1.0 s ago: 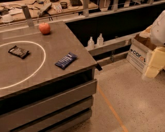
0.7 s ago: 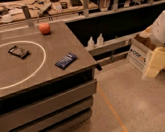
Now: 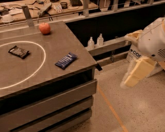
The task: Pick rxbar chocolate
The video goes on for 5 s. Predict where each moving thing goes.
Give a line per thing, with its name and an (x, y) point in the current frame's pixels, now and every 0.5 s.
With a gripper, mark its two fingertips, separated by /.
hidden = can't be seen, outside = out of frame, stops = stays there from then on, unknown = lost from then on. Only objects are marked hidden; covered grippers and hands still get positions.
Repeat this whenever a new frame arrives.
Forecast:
robot gripper: (124, 86)/(125, 37) (98, 88)/(102, 39) (94, 87)/(100, 38) (87, 81)/(97, 36) (72, 67)/(89, 29) (57, 61)/(75, 29) (45, 57)/(62, 30) (35, 57)/(53, 32) (31, 59)/(50, 34) (20, 62)/(41, 38) (13, 63)/(34, 40)

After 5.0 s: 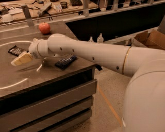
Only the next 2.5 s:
black chocolate RXBAR: (19, 52) (19, 52) (19, 52) (19, 52) (24, 47) (28, 43)
robot gripper: (13, 63)/(34, 40) (12, 62)/(31, 43) (14, 57)/(26, 48) (16, 53)/(23, 47) (20, 46)/(25, 42) (24, 42)/(28, 37)

